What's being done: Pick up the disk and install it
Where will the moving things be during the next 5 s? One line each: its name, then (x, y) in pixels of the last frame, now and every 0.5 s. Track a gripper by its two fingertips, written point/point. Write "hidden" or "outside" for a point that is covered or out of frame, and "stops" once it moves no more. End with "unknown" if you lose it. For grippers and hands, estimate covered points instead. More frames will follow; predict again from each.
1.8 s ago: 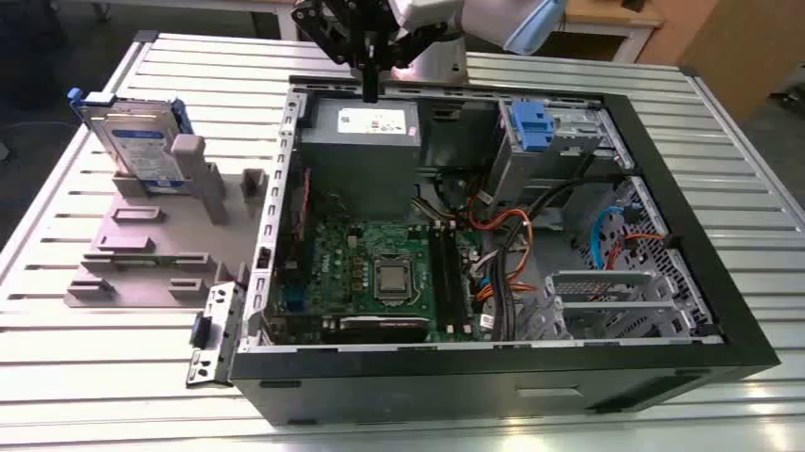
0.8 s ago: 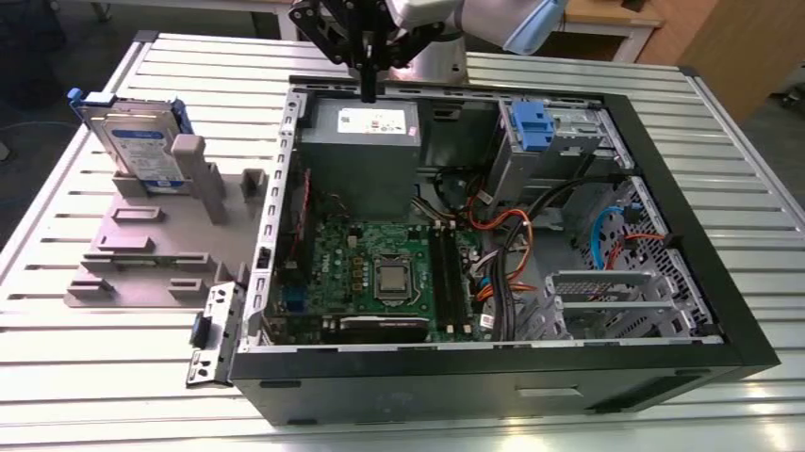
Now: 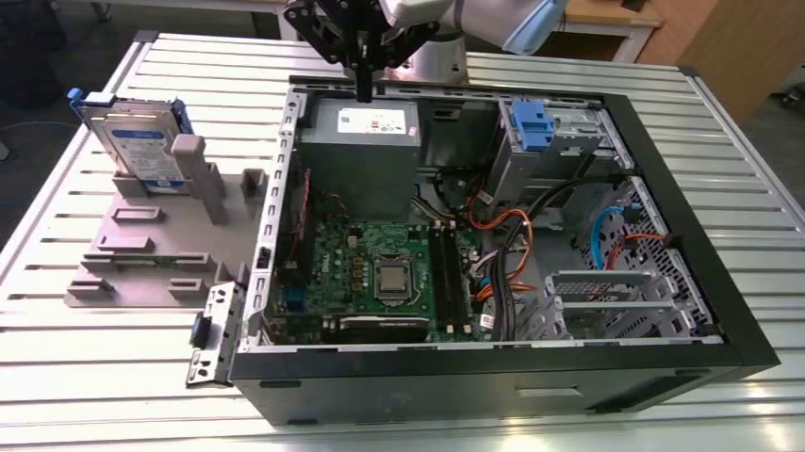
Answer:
gripper: (367, 99)/(367, 98) (362, 98)/(362, 98) (359, 98)/(358, 98) (356, 98)/(356, 98) (354, 98)/(353, 98) (353, 98)/(353, 98) (352, 98)/(351, 98) (349, 98)/(348, 98) (346, 98)/(346, 98) stops

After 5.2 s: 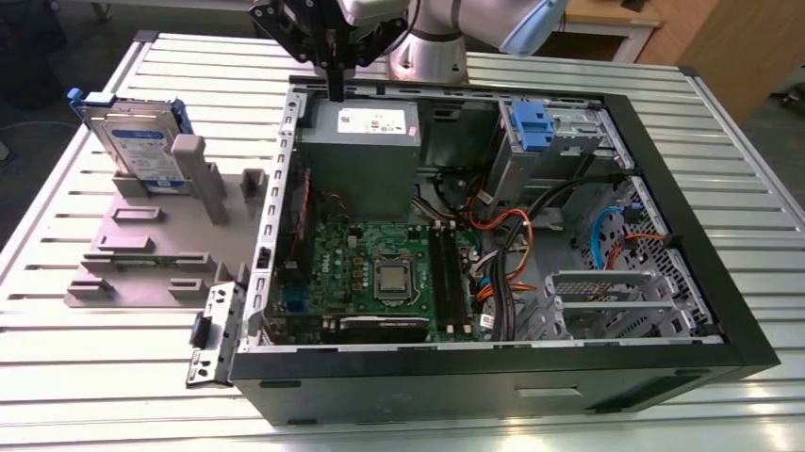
gripper: (340, 98)/(340, 98) (337, 97)/(336, 97) (334, 97)/(333, 97) (331, 97)/(331, 97) (329, 97)/(328, 96) (326, 96)/(325, 96) (324, 96)/(324, 96) (324, 96)/(323, 96) (321, 96)/(320, 96) (317, 96)/(317, 96) (314, 96)/(313, 96)

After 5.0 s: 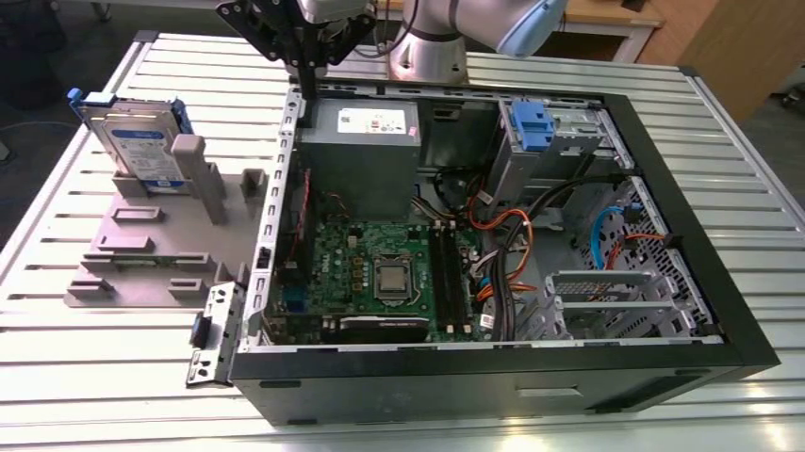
gripper: (314, 96)/(313, 96) (311, 96)/(311, 96) (308, 96)/(308, 96) (305, 96)/(305, 96) (302, 96)/(301, 96) (298, 97)/(298, 97) (294, 97)/(294, 97) (290, 97)/(290, 97) (286, 97)/(286, 97) (282, 97)/(282, 97) (278, 98)/(277, 98)

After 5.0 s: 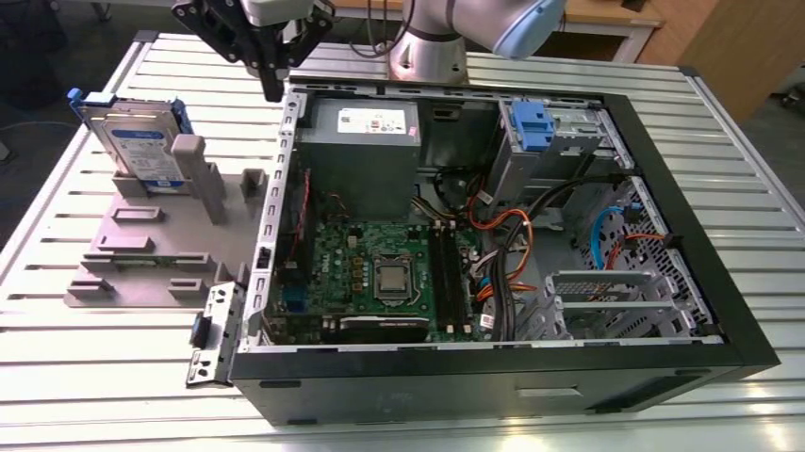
gripper: (278, 98)/(277, 98) (273, 98)/(272, 98) (268, 98)/(267, 98) (263, 98)/(262, 98) (258, 98)/(257, 98) (255, 96)/(254, 96) (251, 94)/(251, 94) (247, 91)/(246, 91) (242, 90)/(241, 90) stops

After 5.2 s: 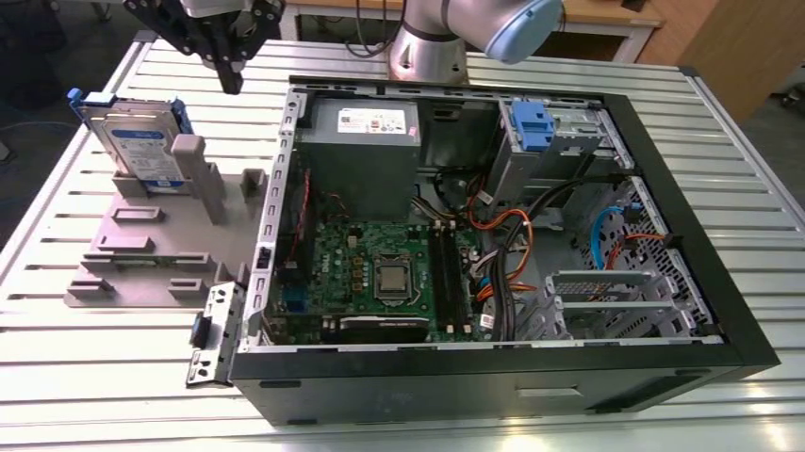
gripper: (237, 90)/(236, 90) (234, 90)/(234, 90) (231, 90)/(231, 90) (229, 90)/(228, 90) (226, 90)/(225, 90) (223, 90)/(222, 90) (220, 90)/(219, 90) (217, 91)/(216, 90) (215, 91)/(214, 91) stops

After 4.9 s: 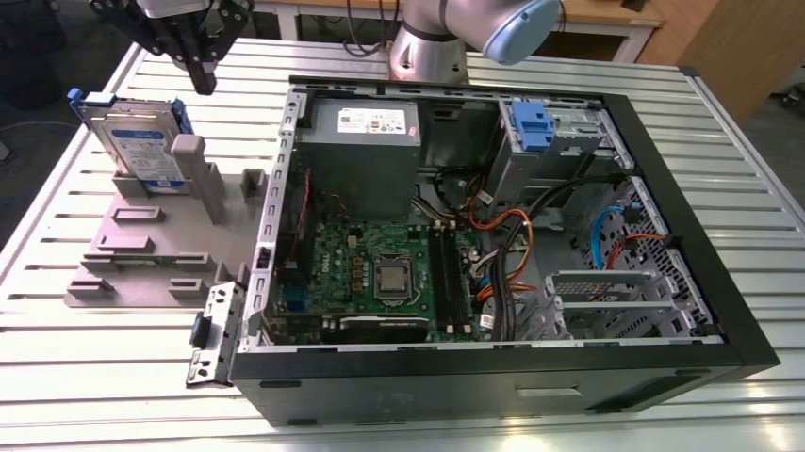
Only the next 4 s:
gripper: (211, 91)/(210, 91) (207, 91)/(206, 91) (202, 91)/(201, 91) (198, 91)/(197, 91) (194, 91)/(193, 91) (190, 91)/(189, 91) (186, 91)/(185, 91) (182, 91)/(182, 91) (179, 91)/(178, 91)

